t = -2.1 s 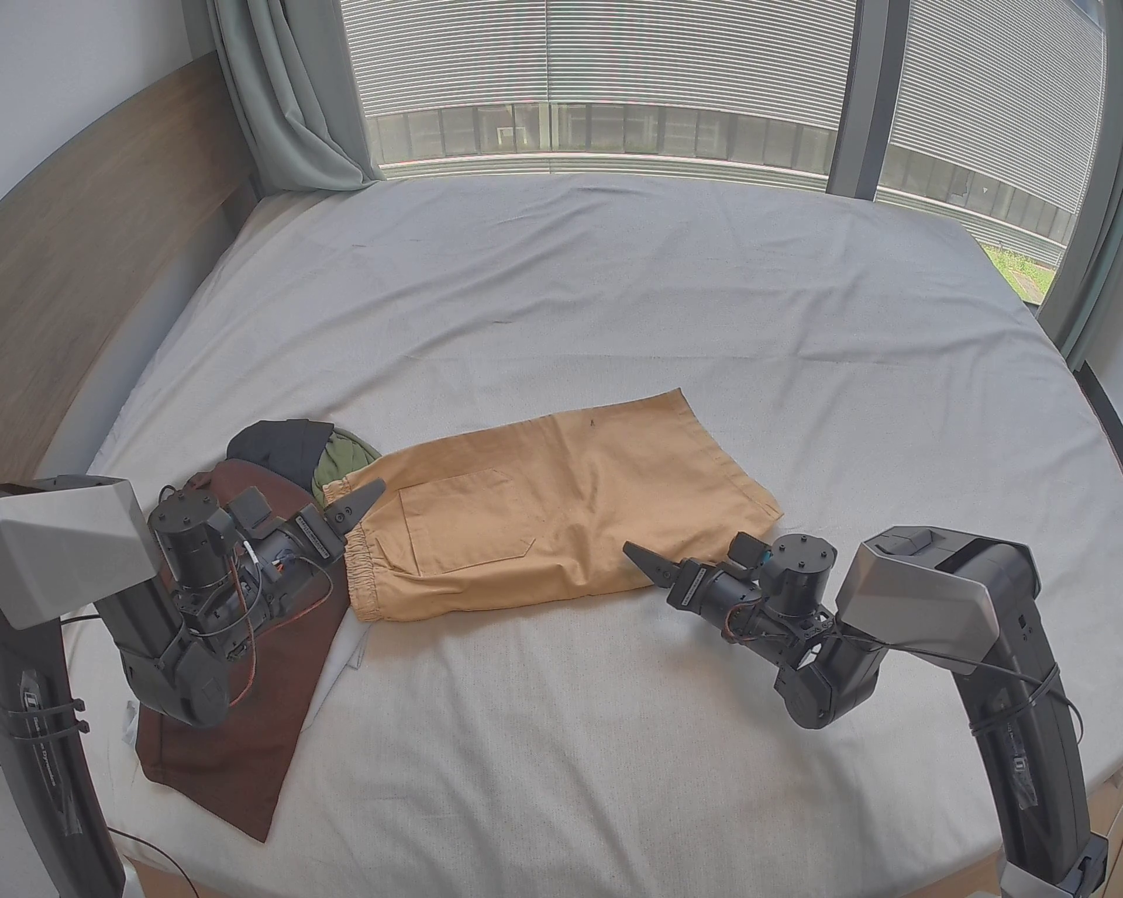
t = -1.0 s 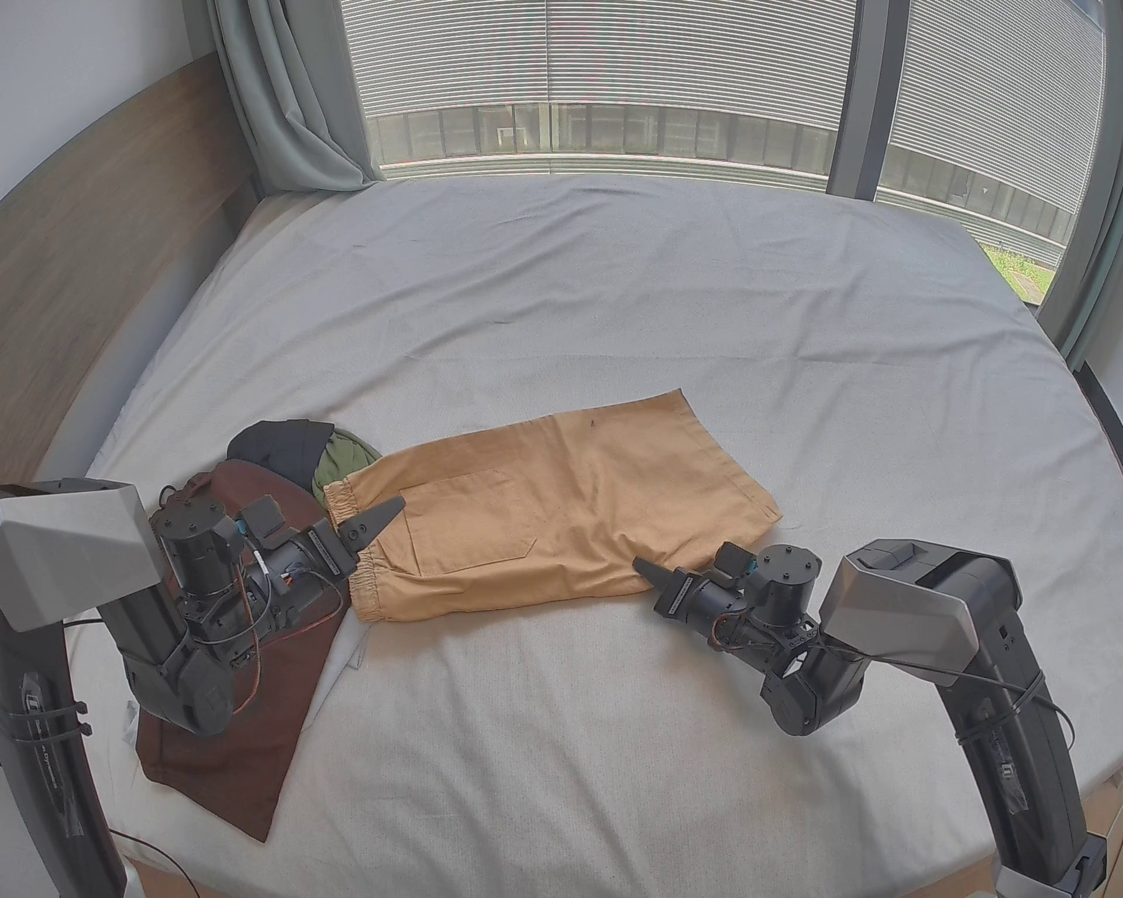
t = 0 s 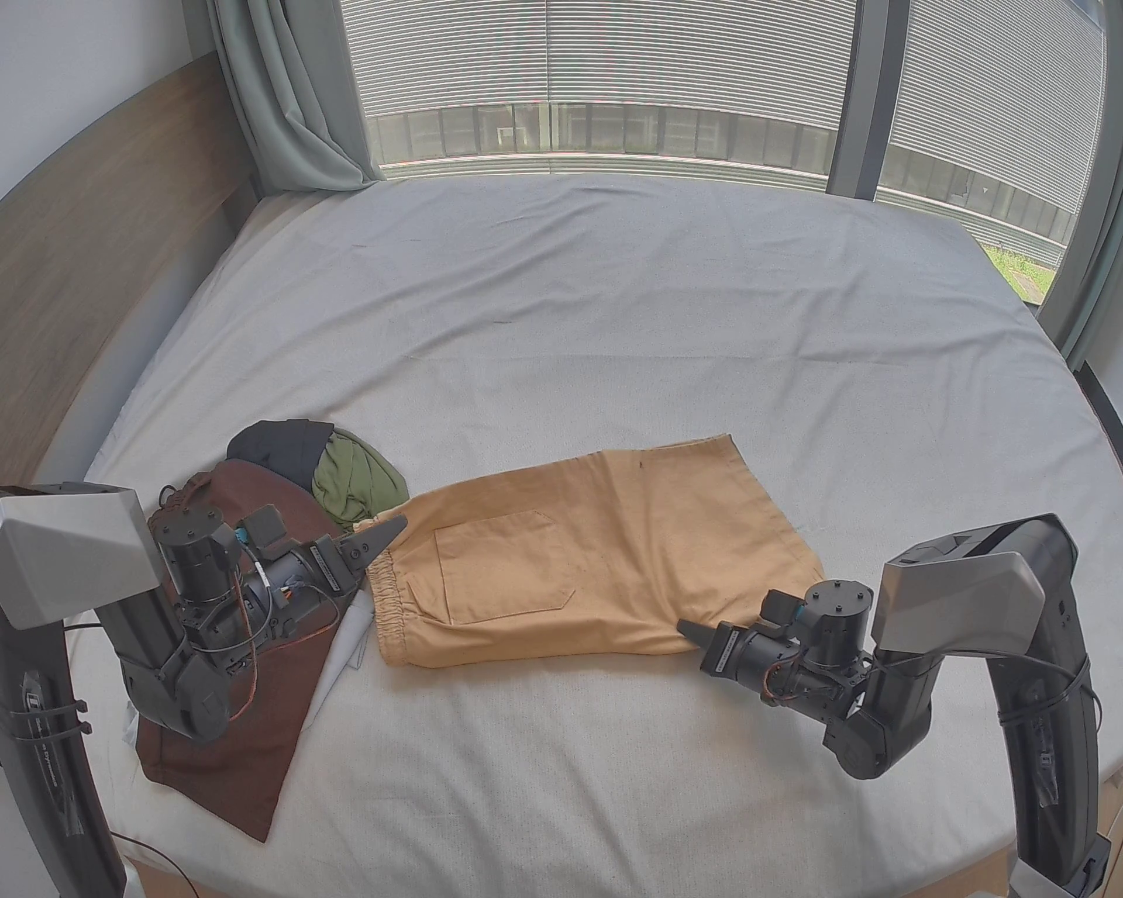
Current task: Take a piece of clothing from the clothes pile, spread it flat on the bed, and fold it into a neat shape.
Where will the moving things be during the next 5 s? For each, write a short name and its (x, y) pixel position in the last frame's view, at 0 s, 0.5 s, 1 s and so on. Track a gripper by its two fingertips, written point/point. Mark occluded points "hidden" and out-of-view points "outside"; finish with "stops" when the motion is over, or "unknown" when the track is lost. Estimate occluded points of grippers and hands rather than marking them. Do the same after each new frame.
tan shorts: (593, 559) (618, 596) (625, 609) stops
robot's left gripper: (355, 539)/(404, 522) (360, 543)/(409, 529) (360, 549)/(411, 541) (359, 550)/(410, 542) (358, 549)/(409, 544) (360, 551)/(411, 553) (359, 557)/(408, 559) (365, 582)/(412, 582) (372, 599)/(419, 598) (380, 619)/(428, 616) (395, 648)/(443, 642)
robot's right gripper: (681, 620)/(684, 621) (709, 670)/(713, 670) (713, 681)/(721, 682) (690, 703)/(752, 705) (690, 723)/(748, 710) (677, 673)/(730, 651) (692, 632)/(742, 611) (697, 625)/(747, 605) (696, 627)/(746, 607) (695, 627)/(746, 607) (689, 636)/(740, 617)

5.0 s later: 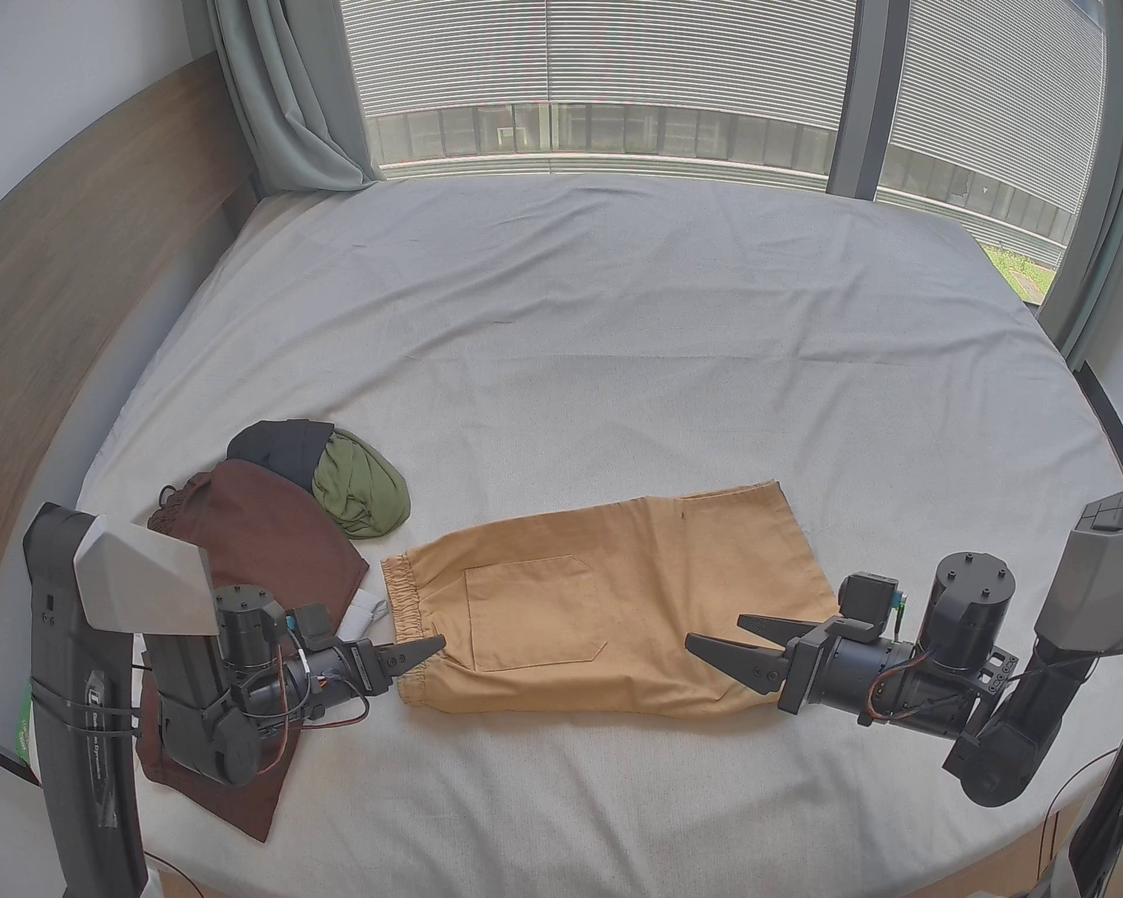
tan shorts: (625, 609) (625, 609) (625, 609) (625, 609) (618, 609) (602, 613) (582, 619) (550, 630) (514, 640) (534, 638) (553, 636)
robot's left gripper: (395, 648)/(443, 642) (409, 660)/(453, 642) (430, 646)/(473, 616) (445, 636)/(450, 632) (435, 628)/(440, 624) (418, 624)/(422, 620) (402, 631)/(407, 627) (367, 631)/(371, 628) (323, 633)/(327, 630) (362, 624)/(366, 621) (412, 606)/(417, 603)
robot's right gripper: (689, 636)/(740, 617) (689, 638)/(740, 618) (688, 640)/(740, 620) (691, 640)/(742, 621) (697, 647)/(749, 627) (699, 652)/(752, 633) (695, 656)/(748, 635) (689, 663)/(743, 640) stops

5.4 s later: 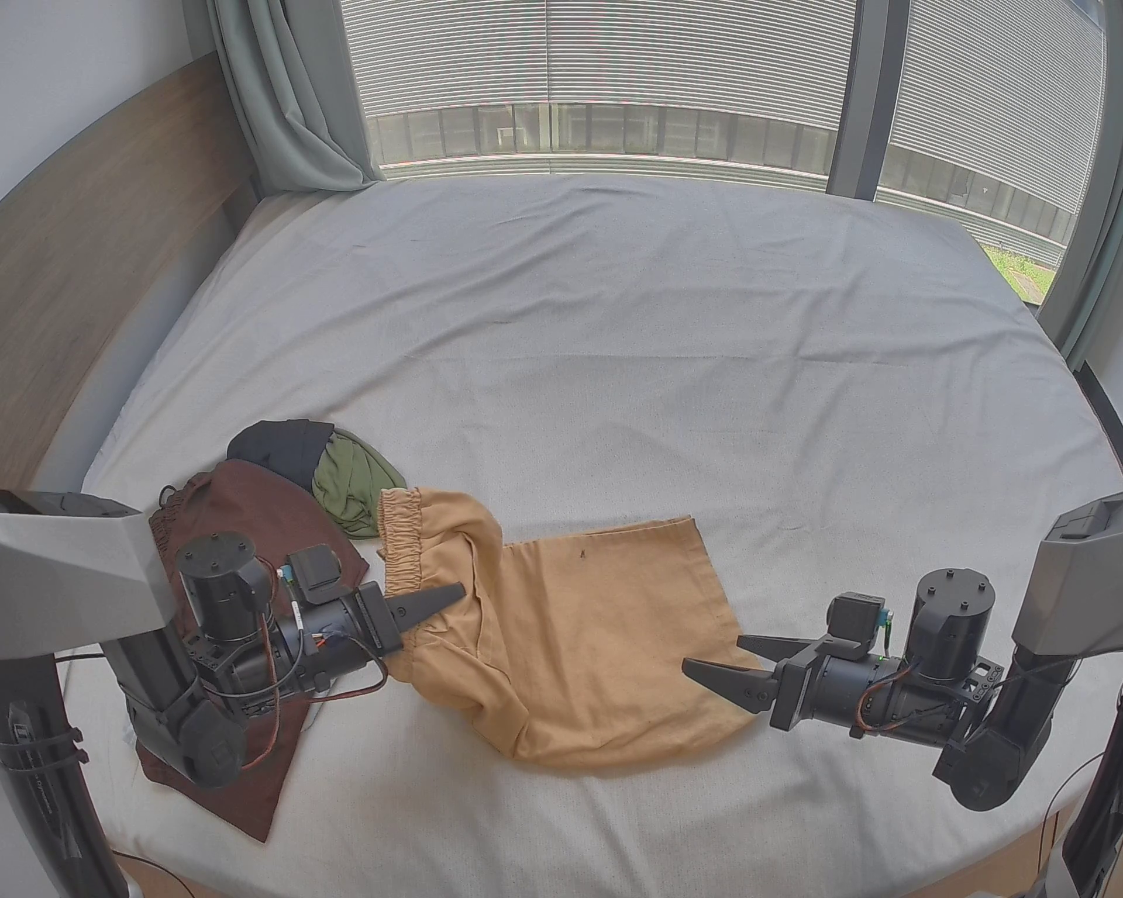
tan shorts: (568, 635) (591, 635) (603, 635) (614, 635) (619, 640) (625, 645) stops
robot's left gripper: (456, 595)/(462, 592) (506, 583)/(512, 580) (540, 591)/(546, 588) (582, 582)/(587, 578) (610, 601)/(615, 597) (598, 611)/(634, 583) (576, 602)/(618, 571) (530, 610)/(578, 592) (459, 601)/(510, 591) (438, 593)/(492, 591) (435, 596)/(489, 594)
robot's right gripper: (686, 661)/(739, 637) (689, 652)/(743, 630) (700, 631)/(752, 612) (706, 612)/(757, 596) (710, 602)/(761, 588) (710, 601)/(761, 587) (706, 607)/(757, 592) (697, 629)/(748, 616) (687, 643)/(740, 628) (677, 658)/(731, 643) (672, 683)/(726, 669)

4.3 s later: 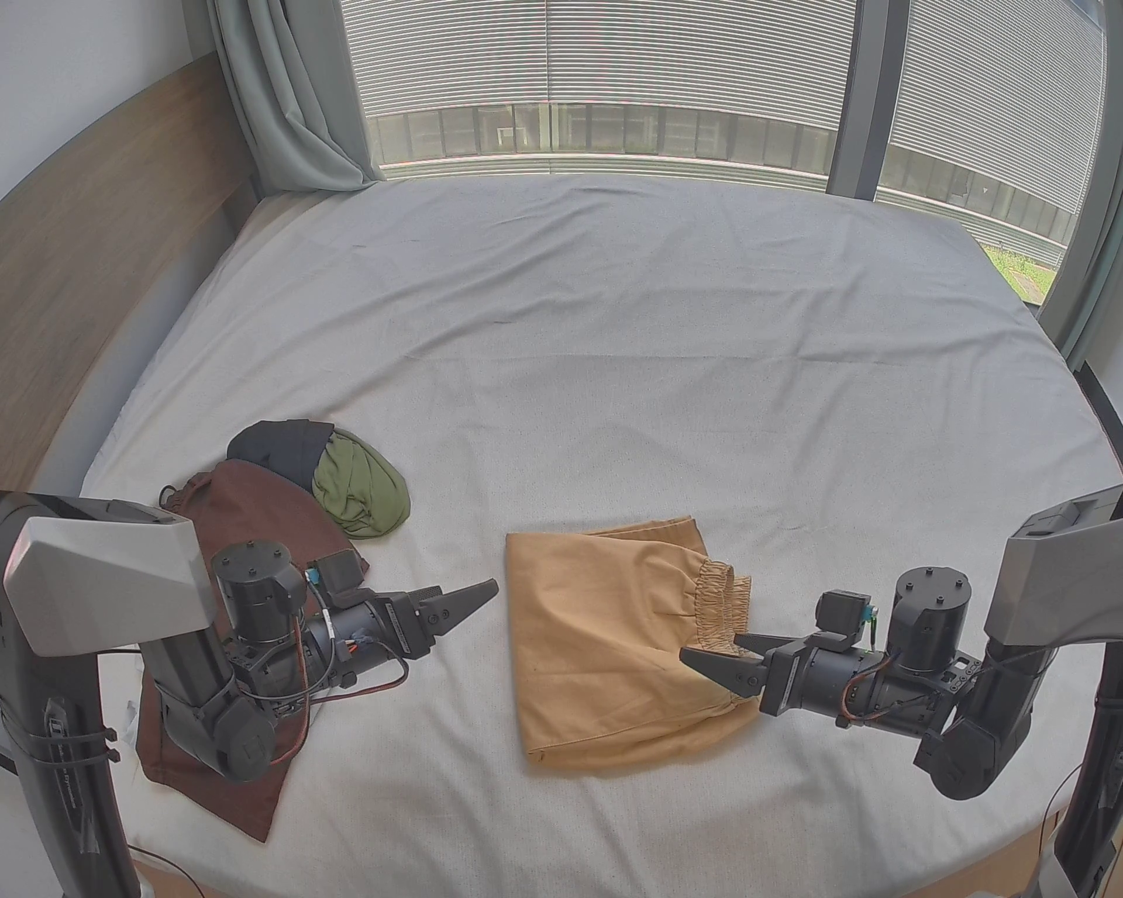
robot's left gripper: (440, 592)/(494, 589) (436, 595)/(490, 592) (434, 601)/(488, 598) (435, 606)/(489, 603) (435, 605)/(489, 603) (434, 604)/(488, 601) (434, 604)/(488, 601) (432, 604)/(488, 607) (423, 612)/(483, 637) (408, 615)/(465, 659) (407, 618)/(464, 661)
robot's right gripper: (684, 649)/(736, 635) (672, 671)/(726, 656) (676, 698)/(732, 686) (673, 676)/(729, 664) (666, 576)/(718, 577) (666, 581)/(719, 586) (668, 594)/(722, 599) (700, 626)/(755, 615) (722, 662)/(774, 648) (716, 687)/(769, 675) (707, 692)/(758, 683)

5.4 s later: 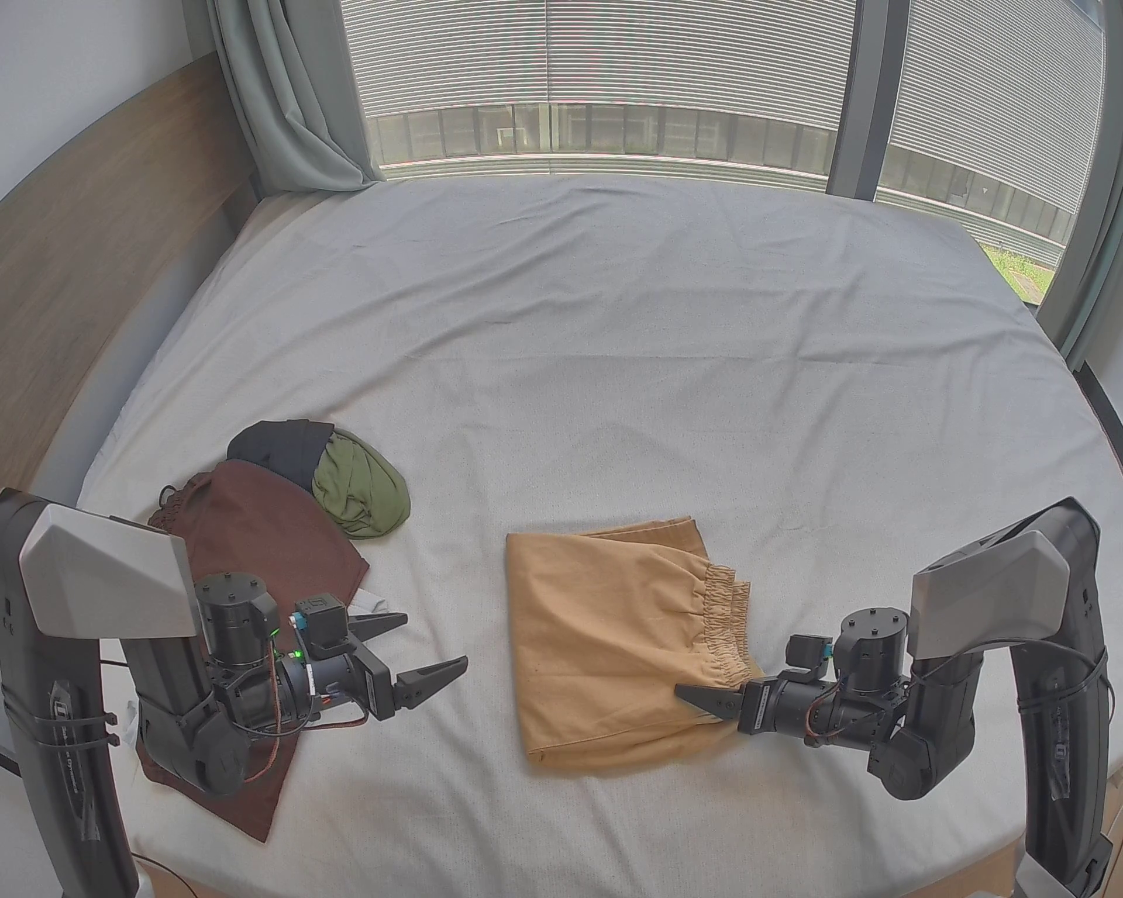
tan shorts: (628, 645) (628, 645) (630, 645) (632, 636) (634, 627) (640, 610) (648, 583) (644, 539) (631, 487) (614, 435) (603, 427)
robot's right gripper: (678, 686)/(728, 681) (674, 681)/(723, 676) (693, 680)/(702, 679) (690, 673)/(699, 671) (682, 642)/(691, 640) (688, 594)/(696, 594) (692, 556)/(700, 557) (690, 499)/(698, 501) (682, 441)/(687, 444) (660, 373)/(664, 378) (642, 382)/(646, 388)

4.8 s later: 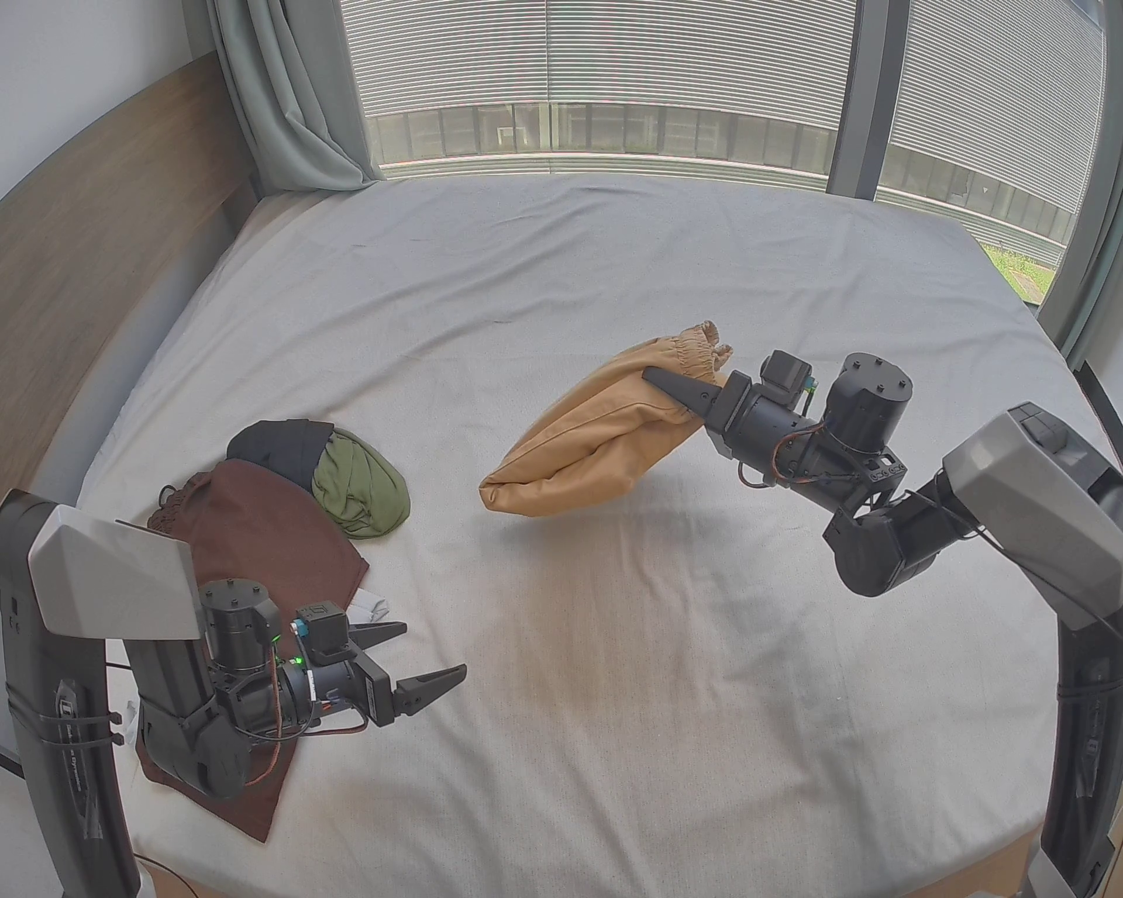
tan shorts: (605, 424) (598, 431) (593, 393) (594, 438) (595, 484) (597, 493) (600, 502) stops
robot's left gripper: (407, 629)/(464, 672) (406, 629)/(462, 671) (404, 630)/(460, 671) (402, 631)/(458, 672) (403, 630)/(458, 672) (403, 627)/(458, 669) (402, 623)/(457, 666) (401, 617)/(456, 660) (400, 615)/(456, 657) stops
robot's right gripper: (648, 371)/(652, 377) (639, 379)/(643, 385) (632, 341)/(636, 348) (623, 401)/(627, 407) (649, 470)/(653, 476) (650, 494)/(656, 500) (657, 507)/(686, 535) (718, 450)/(745, 480) (663, 446)/(693, 474) (644, 489)/(675, 513) (642, 503)/(674, 526)

